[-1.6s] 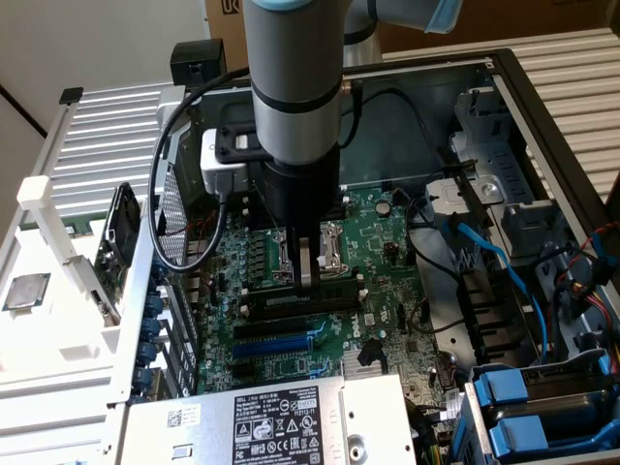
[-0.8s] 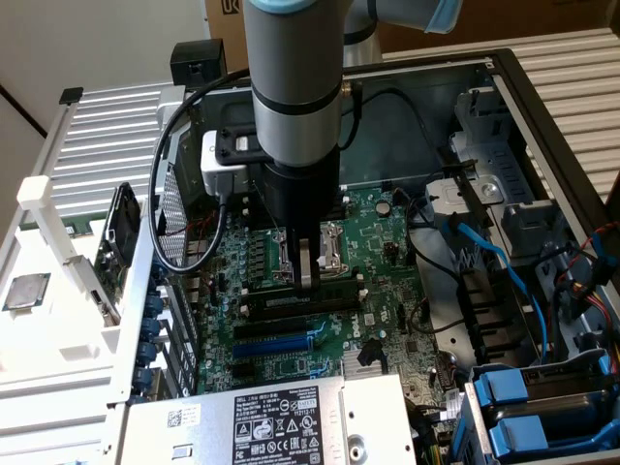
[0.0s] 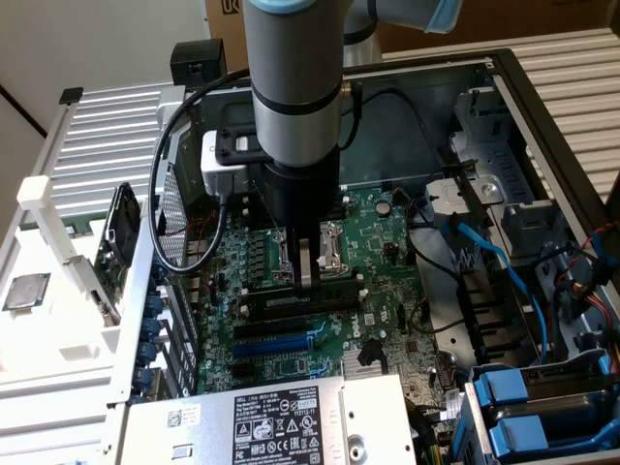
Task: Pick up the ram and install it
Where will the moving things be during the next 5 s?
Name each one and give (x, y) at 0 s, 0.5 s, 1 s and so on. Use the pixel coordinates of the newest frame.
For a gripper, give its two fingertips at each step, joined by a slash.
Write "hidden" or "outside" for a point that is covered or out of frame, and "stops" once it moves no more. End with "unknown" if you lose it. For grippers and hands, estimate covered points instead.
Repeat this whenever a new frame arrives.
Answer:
black robot gripper: (306, 296)/(305, 292) (306, 298)/(305, 289) (305, 292)/(304, 282) (305, 288)/(304, 277) (304, 285)/(303, 274) stops

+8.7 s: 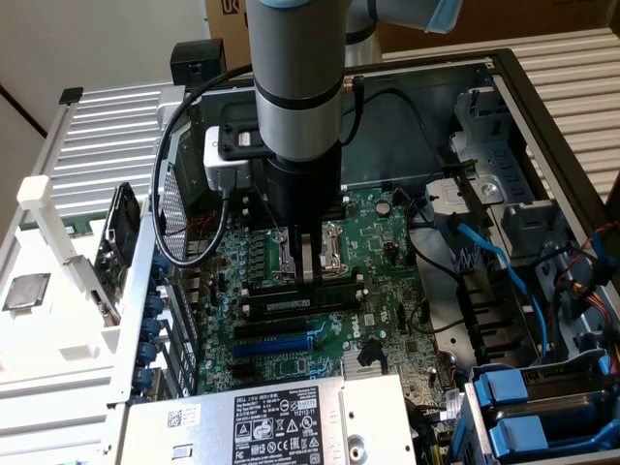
black robot gripper: (308, 293)/(307, 289) (308, 288)/(307, 284) (307, 284)/(306, 280) (307, 279)/(306, 275) (306, 275)/(305, 271) (305, 273)/(306, 269) (302, 273)/(308, 267) (300, 273)/(309, 266) (298, 273)/(311, 265) (295, 272)/(313, 263) (292, 270)/(315, 263)

